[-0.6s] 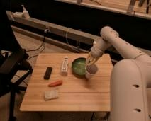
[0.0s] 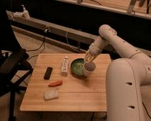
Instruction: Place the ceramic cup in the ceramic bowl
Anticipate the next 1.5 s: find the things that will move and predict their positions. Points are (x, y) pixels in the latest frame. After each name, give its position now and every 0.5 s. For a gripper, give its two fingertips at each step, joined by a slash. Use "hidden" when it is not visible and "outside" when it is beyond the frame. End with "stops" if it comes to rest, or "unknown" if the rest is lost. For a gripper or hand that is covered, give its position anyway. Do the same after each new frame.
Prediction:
white ceramic cup: (89, 68) (86, 66) (83, 66) (81, 68)
robot's right gripper: (86, 63)/(86, 62) (83, 61)/(82, 60) (85, 64)/(80, 59) (84, 63)/(80, 58)

